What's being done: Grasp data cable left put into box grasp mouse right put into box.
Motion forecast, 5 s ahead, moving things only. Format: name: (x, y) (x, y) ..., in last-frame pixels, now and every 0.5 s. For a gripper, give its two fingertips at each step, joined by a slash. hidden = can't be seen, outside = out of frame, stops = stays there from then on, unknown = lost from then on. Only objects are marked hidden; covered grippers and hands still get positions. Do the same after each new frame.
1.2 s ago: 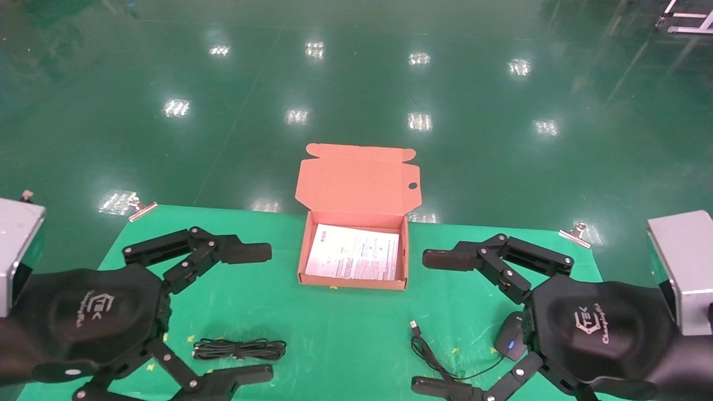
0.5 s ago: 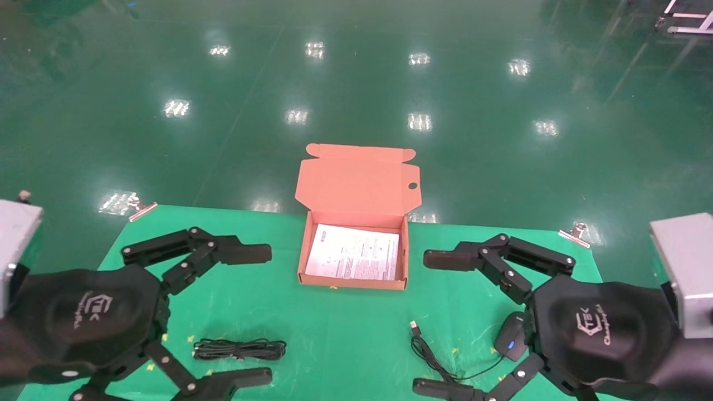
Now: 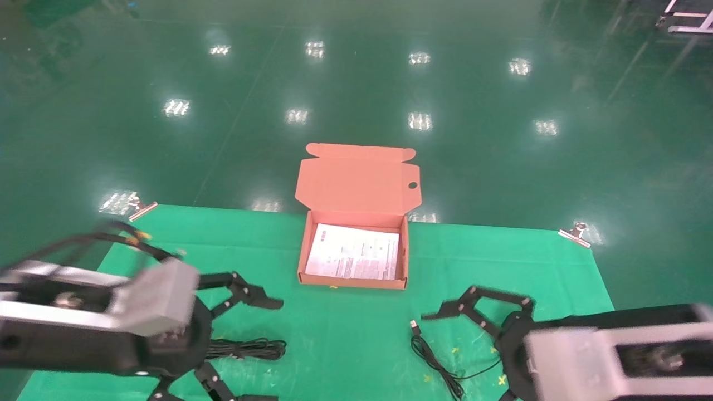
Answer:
bundled black data cable: (239, 350) (239, 350) (239, 350) (239, 350) (239, 350) (239, 349) (239, 347) (236, 331) (236, 272) (254, 158) (229, 151)
black wired mouse: (514, 335) (514, 335) (514, 335) (514, 335) (514, 335) (514, 335) (514, 335) (516, 328) (490, 283) (374, 163) (363, 178)
robot's left gripper: (269, 398)/(278, 321) (241, 395)/(258, 336) (233, 390)/(241, 341) (238, 375)/(238, 331) (234, 368)/(233, 327) (235, 366)/(235, 329) (237, 360)/(237, 335) (238, 351)/(238, 342) (236, 290)/(236, 285) (256, 177)/(256, 172) (255, 142)/(255, 136)
robot's right gripper: outside/(432, 336) outside/(463, 362) outside/(469, 359) (452, 400)/(450, 352) (443, 395)/(443, 350) (442, 392)/(442, 353) (440, 385)/(440, 360) (440, 375)/(440, 366) (461, 270)/(462, 266) (402, 120)/(403, 116) (351, 94)/(352, 90)

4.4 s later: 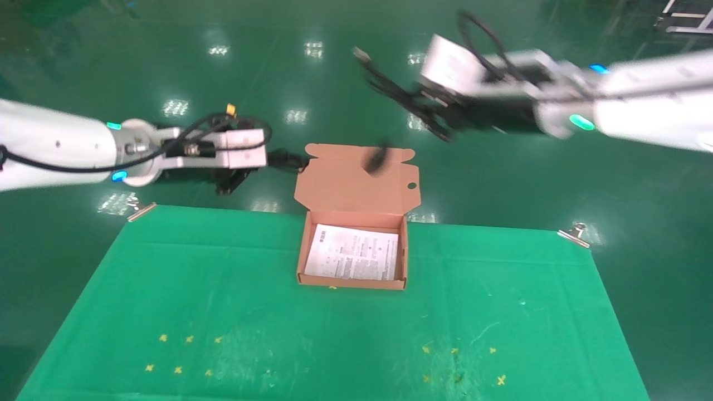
bundled black data cable: (258, 159) (234, 152) (209, 145) (188, 156) (185, 157) (209, 164) (249, 177) (295, 200) (345, 231) (366, 245) (367, 247)
black wired mouse: (377, 160) (365, 175) (354, 190) (338, 234) (332, 250) (338, 255) stops
robot's left gripper: (251, 196)/(251, 190) (261, 142)/(260, 136) (210, 154)/(209, 149) (176, 165)/(175, 160) (175, 165)/(174, 160) (177, 166)/(176, 161) (225, 181)/(224, 176) (319, 221)/(319, 217) (355, 244)/(355, 239) (356, 246)/(356, 238) (345, 209)/(345, 186)
robot's right gripper: (422, 144)/(423, 140) (353, 87)/(354, 83) (346, 131)/(347, 127) (326, 174)/(327, 170) (347, 216)/(348, 212) (349, 229)/(349, 225) (365, 217)/(366, 205) (422, 191)/(430, 165) (450, 202)/(464, 162) (452, 205)/(466, 161) (458, 179)/(474, 134)

